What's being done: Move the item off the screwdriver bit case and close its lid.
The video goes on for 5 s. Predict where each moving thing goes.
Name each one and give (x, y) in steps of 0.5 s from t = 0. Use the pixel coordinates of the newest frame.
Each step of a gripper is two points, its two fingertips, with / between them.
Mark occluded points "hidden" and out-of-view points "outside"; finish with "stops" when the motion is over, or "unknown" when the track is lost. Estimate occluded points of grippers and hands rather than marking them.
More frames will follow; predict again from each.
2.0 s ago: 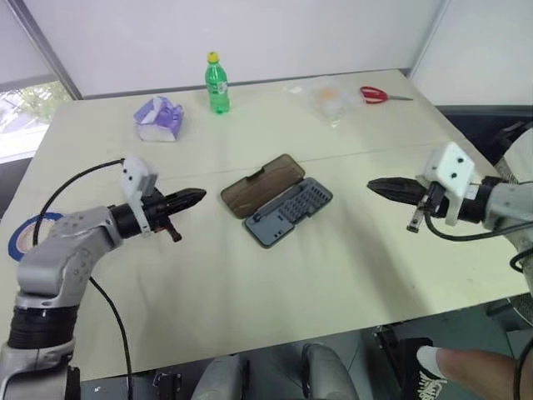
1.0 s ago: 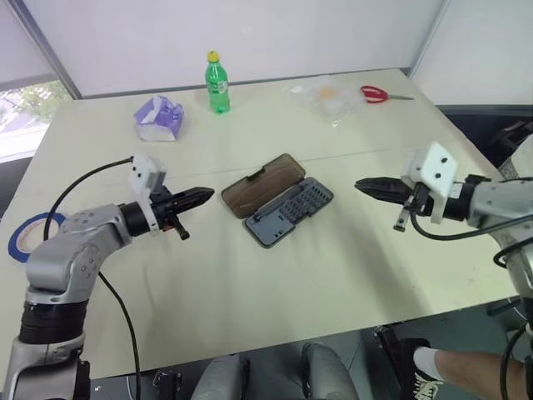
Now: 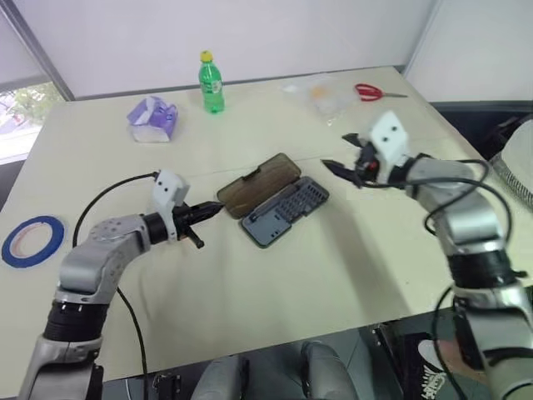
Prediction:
gray screwdriver bit case with translucent brown lid: (272, 200) (266, 199) (259, 200) (259, 200) (259, 200) (259, 203) (260, 216) (261, 218) (263, 217) (263, 217) (268, 222)
right gripper: (321, 161)/(342, 137) (285, 160)/(303, 141) (282, 166)/(299, 151) (274, 165)/(290, 152) (276, 176)/(286, 165) (281, 181)/(288, 172) (291, 201)/(297, 191) (284, 207)/(293, 190) (287, 192)/(300, 174) (292, 186)/(305, 176) (294, 190)/(299, 186)

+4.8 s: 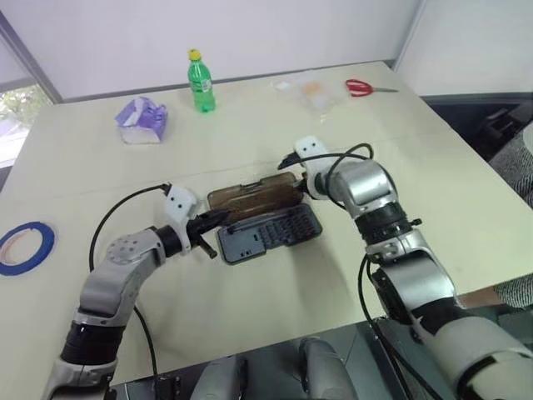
gray screwdriver bit case with translucent brown lid: (264, 216) (273, 231) (276, 249) (283, 261) (290, 272) (293, 275) (295, 274) stops
left gripper: (231, 211)/(230, 214) (229, 209)/(228, 212) (230, 208)/(229, 212) (230, 209)/(229, 213) (229, 211)/(228, 214) (229, 211)/(229, 215) (232, 211)/(231, 215) (243, 241)/(243, 245) (252, 294)/(251, 299) (252, 310)/(251, 314) (268, 302)/(267, 307)
right gripper: (293, 186)/(300, 182) (295, 197)/(297, 193) (297, 208)/(299, 205) (306, 218)/(308, 215) (316, 229)/(317, 225) (320, 232)/(321, 227) (317, 232)/(330, 223) (308, 207)/(333, 185) (293, 203)/(319, 179) (279, 208)/(299, 173) (293, 222)/(307, 185)

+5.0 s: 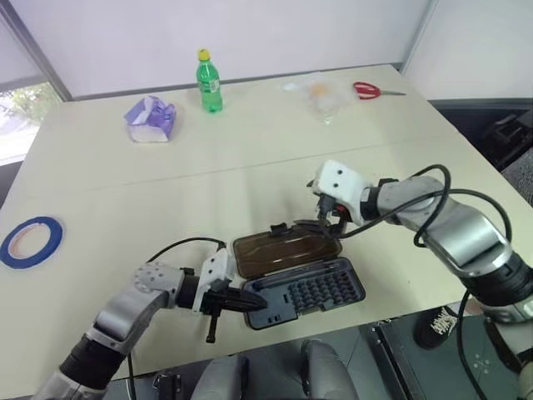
gray screwdriver bit case with translucent brown lid: (297, 274) (297, 274) (297, 274) (297, 274) (297, 274) (294, 274) (291, 266) (285, 256) stops
left gripper: (268, 302)/(267, 307) (270, 302)/(269, 306) (270, 302)/(269, 306) (270, 302)/(269, 305) (271, 301)/(270, 304) (272, 297)/(271, 300) (256, 290)/(255, 293) (231, 244)/(231, 248) (227, 214)/(227, 218) (238, 219)/(237, 222) (246, 224)/(245, 228)
right gripper: (293, 222)/(307, 185) (296, 227)/(306, 193) (290, 231)/(302, 201) (290, 233)/(300, 212) (290, 236)/(298, 223) (293, 235)/(297, 228) (296, 231)/(298, 225) (298, 224)/(300, 219) (298, 221)/(300, 216) (296, 222)/(298, 199) (309, 207)/(314, 178)

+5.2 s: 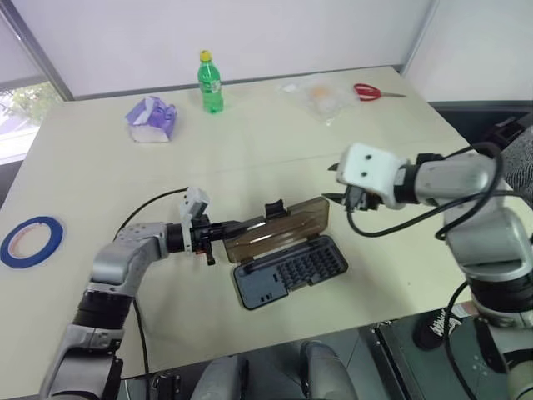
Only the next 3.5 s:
gray screwdriver bit case with translucent brown lid: (284, 253) (291, 267) (293, 271) (291, 271) (293, 270) (290, 267) (288, 266) (285, 264)
left gripper: (247, 226)/(247, 230) (259, 254)/(258, 258) (274, 272)/(274, 275) (266, 260)/(265, 263) (272, 239)/(271, 242) (283, 241)/(282, 244) (282, 242)/(282, 246) (279, 242)/(278, 245)
right gripper: (321, 195)/(328, 169) (334, 188)/(343, 163) (329, 195)/(339, 171) (309, 237)/(315, 217) (298, 281)/(301, 274) (297, 290)/(299, 285) (294, 289)/(296, 285) (291, 286)/(293, 283)

